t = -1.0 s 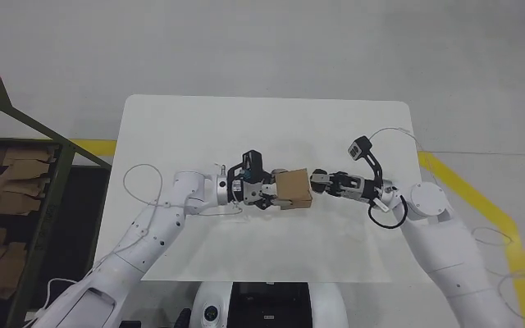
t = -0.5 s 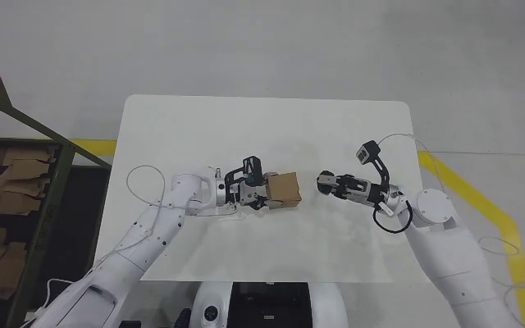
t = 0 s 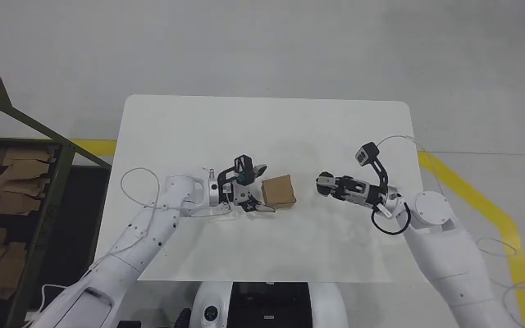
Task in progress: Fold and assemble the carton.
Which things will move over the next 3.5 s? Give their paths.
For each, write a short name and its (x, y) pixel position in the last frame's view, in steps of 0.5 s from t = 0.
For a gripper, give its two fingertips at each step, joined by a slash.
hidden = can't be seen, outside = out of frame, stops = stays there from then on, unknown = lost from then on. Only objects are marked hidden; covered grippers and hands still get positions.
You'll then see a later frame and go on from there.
robot's left gripper: (265, 167)/(273, 213) (230, 134)/(250, 174) (195, 117)/(223, 147) (173, 112)/(204, 137) (162, 110)/(195, 135) stops
robot's right gripper: (316, 179)/(316, 180) (345, 154)/(345, 154) (391, 123)/(393, 125) (404, 113)/(425, 115) (401, 110)/(428, 110) stops

